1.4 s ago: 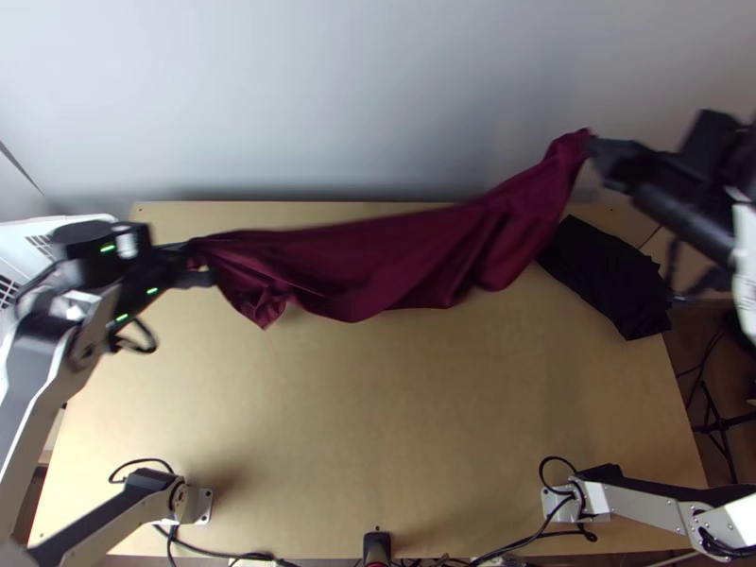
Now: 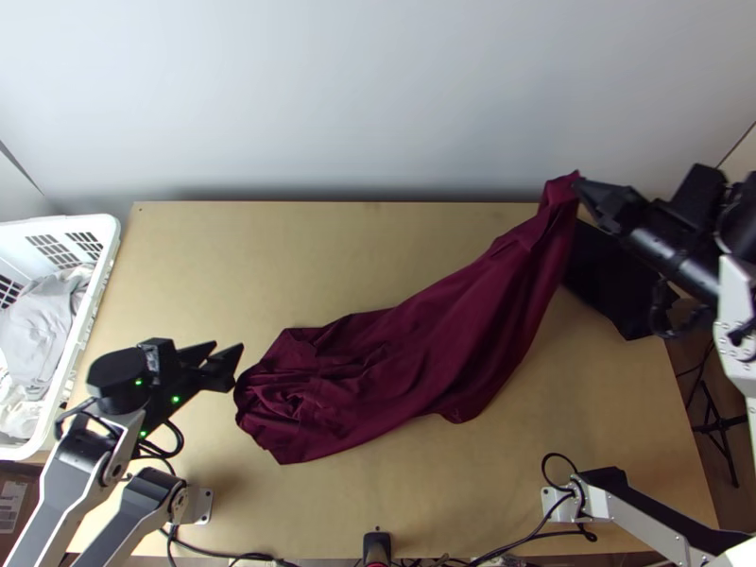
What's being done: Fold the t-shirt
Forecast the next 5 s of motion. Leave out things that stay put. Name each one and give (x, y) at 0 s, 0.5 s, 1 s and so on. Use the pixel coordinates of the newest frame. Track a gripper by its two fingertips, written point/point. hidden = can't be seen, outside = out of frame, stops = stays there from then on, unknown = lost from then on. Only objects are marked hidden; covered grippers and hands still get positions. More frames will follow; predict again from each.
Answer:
maroon t-shirt: (419, 352) (417, 354) (414, 357) (413, 357) (413, 357) (413, 357) (409, 352) (415, 283) (417, 239) (395, 306) (399, 360)
robot's left gripper: (215, 342)/(244, 345) (244, 371)/(274, 379) (289, 371)/(316, 377) (306, 370)/(333, 368) (323, 374)/(351, 370) (332, 368)/(332, 368) (292, 326)/(293, 326) (214, 243)/(214, 243) (72, 174)/(72, 173) outside outside
robot's right gripper: (572, 179)/(572, 179) (562, 202)/(562, 202) (569, 216)/(569, 216) (575, 212)/(576, 212) (576, 211)/(577, 211) (575, 213)/(575, 213) (577, 212)/(577, 212) (640, 177)/(640, 177) outside outside outside

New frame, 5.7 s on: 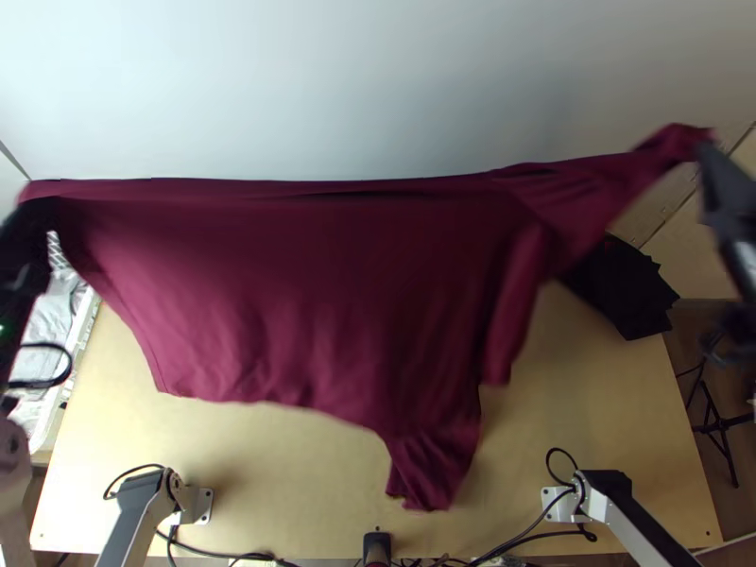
robot's left gripper: (41, 188)/(42, 188) (116, 179)/(116, 179) (173, 171)/(174, 171) (209, 173)/(209, 173) (203, 157)/(203, 157) (190, 171)/(191, 171) (202, 198)/(203, 198) (204, 210)/(204, 210) (206, 220)/(206, 220) (201, 227)/(202, 227) (190, 238)/(208, 238)
robot's right gripper: (700, 134)/(701, 135) (586, 149)/(587, 149) (529, 146)/(529, 146) (509, 120)/(509, 120) (510, 101)/(511, 102) (497, 116)/(498, 116) (482, 168)/(482, 168) (473, 228)/(473, 228) (463, 274)/(464, 274) (461, 308)/(462, 307) (457, 313)/(470, 312)

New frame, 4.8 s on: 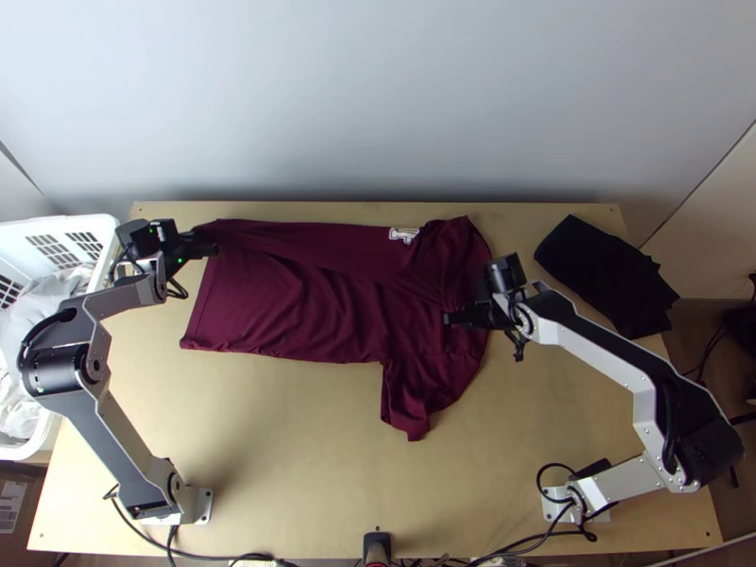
robot's left gripper: (198, 230)/(198, 230) (183, 257)/(215, 256) (163, 307)/(196, 312) (164, 345)/(195, 353) (176, 345)/(206, 350) (193, 337)/(207, 339) (203, 336)/(203, 336) stops
robot's right gripper: (463, 316)/(463, 316) (452, 310)/(489, 306) (461, 357)/(498, 350) (456, 386)/(491, 377) (453, 397)/(487, 385) (426, 430)/(457, 416) (418, 427)/(449, 415) (437, 401)/(446, 398) (442, 389)/(442, 389) (471, 373)/(471, 373) (457, 389)/(480, 378)

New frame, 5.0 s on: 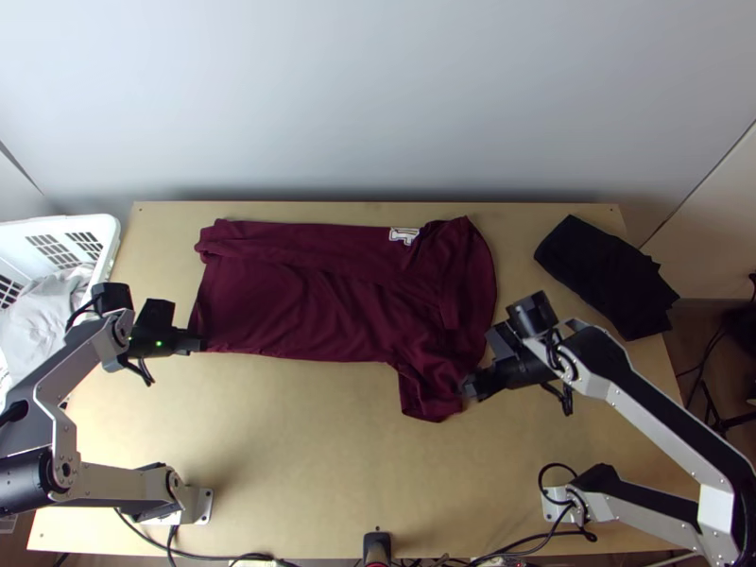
robot's left gripper: (203, 341)/(203, 341) (215, 347)/(215, 347) (217, 344)/(217, 344) (214, 345)/(214, 345) (216, 348)/(216, 348) (218, 347)/(218, 347) (220, 348)/(220, 348) (219, 347)/(219, 347) (219, 347)/(219, 347) (219, 347)/(219, 347) (204, 324)/(204, 324)
robot's right gripper: (457, 389)/(480, 378) (450, 416)/(482, 400) (437, 411)/(463, 400) (438, 388)/(439, 388) (425, 378)/(435, 372) (424, 365)/(444, 356) (435, 417)/(457, 406) (428, 416)/(450, 406) (437, 399)/(438, 399) (447, 386)/(447, 386) (456, 359)/(456, 358)

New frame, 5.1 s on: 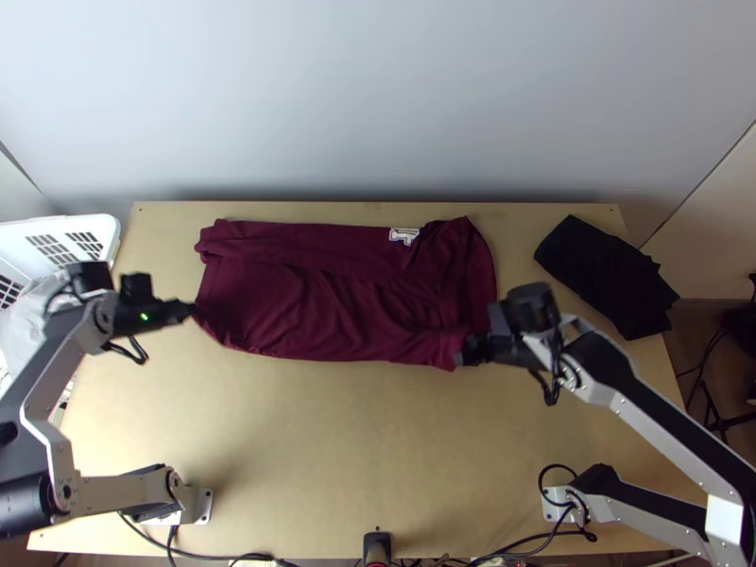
maroon t-shirt: (352, 294) (353, 278) (352, 268) stops
robot's left gripper: (198, 310)/(198, 310) (184, 262)/(184, 262) (182, 227)/(182, 227) (193, 220)/(193, 220) (193, 234)/(207, 222) (174, 247)/(197, 228) (193, 263)/(213, 246) (219, 254)/(234, 240) (205, 251)/(205, 251) (208, 241)/(208, 241) (248, 230)/(249, 229)
robot's right gripper: (459, 344)/(460, 343) (470, 286)/(470, 286) (470, 237)/(470, 237) (455, 208)/(455, 208) (444, 238)/(460, 237) (458, 234)/(495, 234) (470, 258)/(510, 255) (471, 278)/(510, 275) (470, 285)/(510, 283) (467, 293)/(505, 291) (468, 302)/(506, 299)

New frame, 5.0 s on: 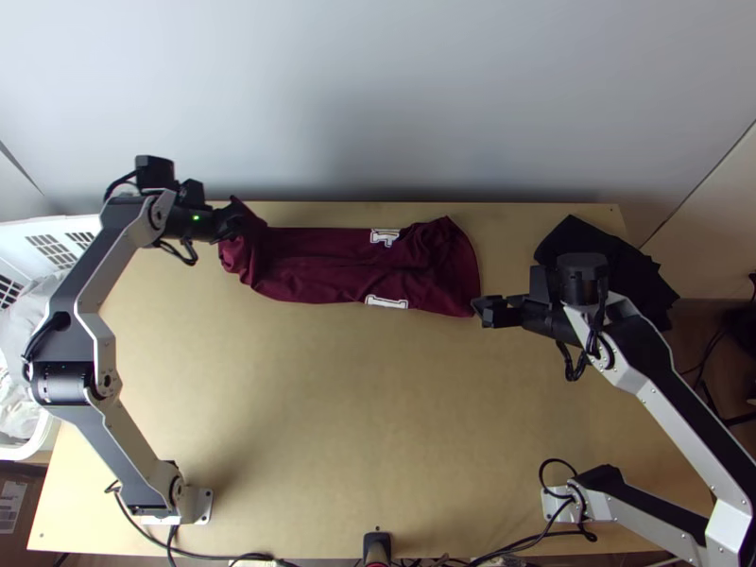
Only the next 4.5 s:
maroon t-shirt: (354, 265) (367, 265) (385, 266) (405, 269) (411, 271) (412, 270) (412, 269) (412, 269) (409, 267) (405, 263)
robot's left gripper: (248, 230)/(249, 229) (292, 230)/(292, 230) (351, 236)/(351, 236) (427, 246)/(428, 246) (463, 254)/(464, 254) (449, 246)/(479, 242) (394, 201)/(426, 192) (329, 212)/(365, 212) (281, 219)/(318, 218) (265, 230)/(302, 229)
robot's right gripper: (468, 302)/(506, 299) (466, 313)/(504, 311) (466, 325)/(503, 323) (472, 335)/(507, 334) (475, 341)/(510, 341) (474, 343)/(509, 342) (470, 328)/(501, 335) (450, 298)/(478, 310) (421, 287)/(448, 298) (418, 273)/(423, 274)

